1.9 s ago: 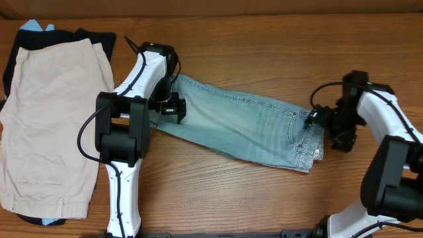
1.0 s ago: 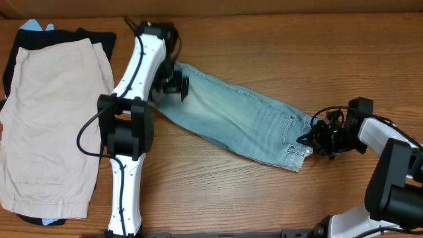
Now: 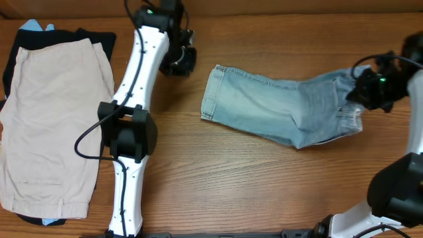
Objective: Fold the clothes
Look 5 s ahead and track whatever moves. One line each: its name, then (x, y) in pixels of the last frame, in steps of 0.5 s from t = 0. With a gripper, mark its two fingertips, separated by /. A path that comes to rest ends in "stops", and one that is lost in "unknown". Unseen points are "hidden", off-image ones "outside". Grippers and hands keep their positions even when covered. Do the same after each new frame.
light blue denim shorts: (284, 108) (259, 101) (258, 101) (256, 101) (251, 101) (243, 102) (249, 104) (267, 104) (285, 104) (295, 103) (299, 102)
robot's left gripper: (190, 76)/(190, 76) (203, 95)/(203, 95) (206, 87)/(206, 87) (205, 94)/(205, 94) (205, 96)/(205, 96) (205, 98)/(205, 98) (190, 104)/(202, 99) (150, 104)/(162, 93) (152, 104)/(166, 94) (156, 103)/(172, 94) (156, 103)/(172, 94)
robot's right gripper: (345, 98)/(346, 99) (299, 87)/(300, 87) (296, 86)/(298, 86) (294, 85)/(296, 85) (262, 77)/(264, 77) (235, 80)/(236, 81) (211, 86)/(236, 91) (229, 114)/(253, 119) (262, 118)/(290, 124) (275, 86)/(306, 90) (254, 101)/(283, 103)

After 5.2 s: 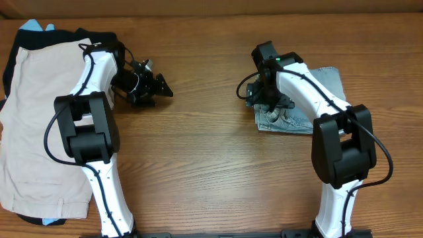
light blue denim shorts: (301, 101) (312, 101) (324, 101) (335, 101) (320, 75) (321, 61) (329, 52) (337, 46) stops
robot's right gripper: (253, 104)/(281, 106) (262, 116)/(278, 116) (282, 112)/(285, 112) (321, 87)/(324, 88) (306, 73)/(309, 72) (309, 77)/(311, 75) (328, 65)/(330, 62) (319, 72)/(349, 70) (323, 65)/(335, 93) (321, 50)/(325, 79) (323, 55)/(325, 84)

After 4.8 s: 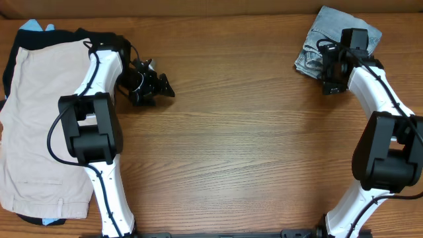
robot's left gripper: (156, 103)/(174, 95) (155, 103)/(174, 95) (155, 103)/(174, 95) (155, 103)/(174, 95) (156, 103)/(176, 96) (156, 103)/(176, 96) (156, 101)/(179, 94) (156, 88)/(179, 82) stops
robot's right gripper: (323, 55)/(326, 84) (323, 56)/(324, 84) (332, 55)/(331, 83) (333, 65)/(334, 67) (343, 59)/(344, 60) (338, 50)/(352, 65) (374, 25)/(392, 48) (411, 26)/outside (407, 36)/outside (375, 79)/(414, 84) (326, 115)/(357, 119)

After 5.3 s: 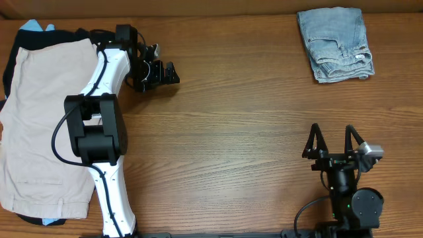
robot's left gripper: (156, 86)/(178, 81) (156, 86)/(179, 81) (156, 86)/(178, 81) (156, 86)/(179, 81) (154, 46)/(185, 49) (79, 51)/(136, 66) (83, 75)/(134, 84) (114, 96)/(154, 106) (115, 108)/(155, 119) (110, 121)/(151, 131) (120, 133)/(157, 141)
robot's right gripper: (314, 125)/(346, 126) (304, 133)/(336, 135) stops

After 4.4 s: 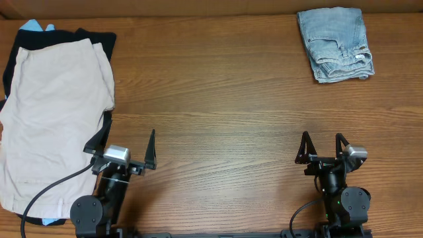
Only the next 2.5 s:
robot's left gripper: (112, 119)/(153, 130) (118, 130)/(156, 139) (121, 137)/(157, 144) stops

